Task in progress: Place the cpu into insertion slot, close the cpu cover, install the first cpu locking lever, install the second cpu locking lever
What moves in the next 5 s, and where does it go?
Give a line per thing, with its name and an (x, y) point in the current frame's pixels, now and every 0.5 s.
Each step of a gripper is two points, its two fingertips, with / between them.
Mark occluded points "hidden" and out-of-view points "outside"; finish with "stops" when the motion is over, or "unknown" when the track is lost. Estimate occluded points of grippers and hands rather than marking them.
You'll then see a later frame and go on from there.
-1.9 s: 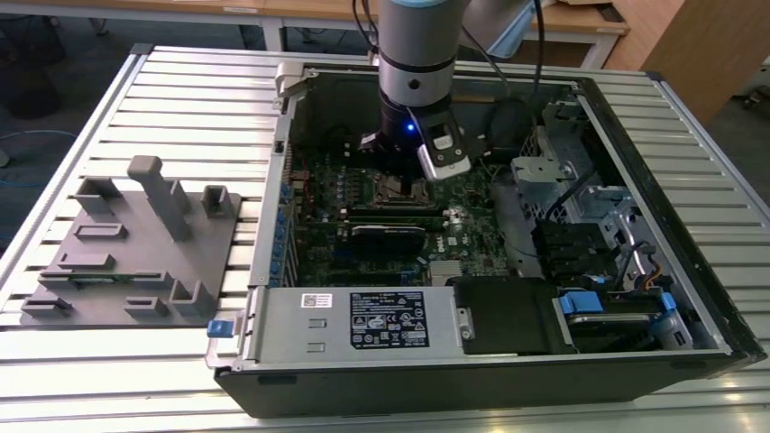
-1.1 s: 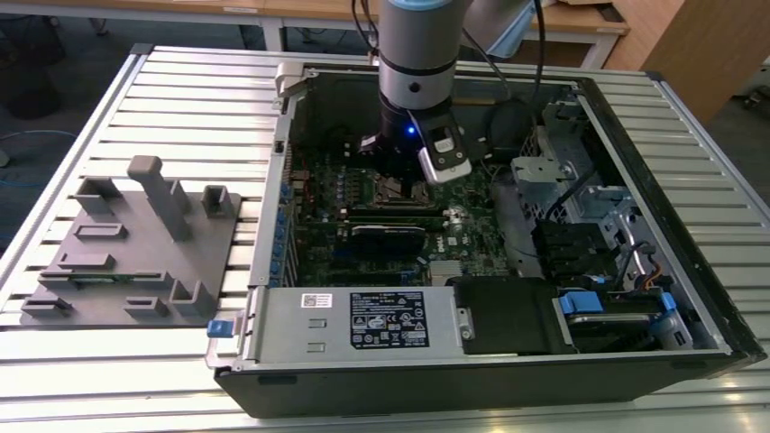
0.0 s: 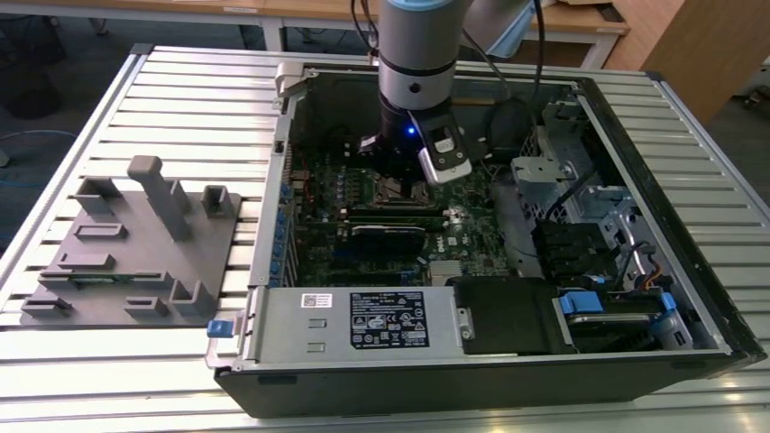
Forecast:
gripper: (408, 200)/(408, 200) (406, 200)/(406, 200) (404, 201)/(403, 201) (402, 202)/(401, 202) (397, 203)/(397, 203) (394, 204)/(394, 204) (393, 205)/(393, 205) stops

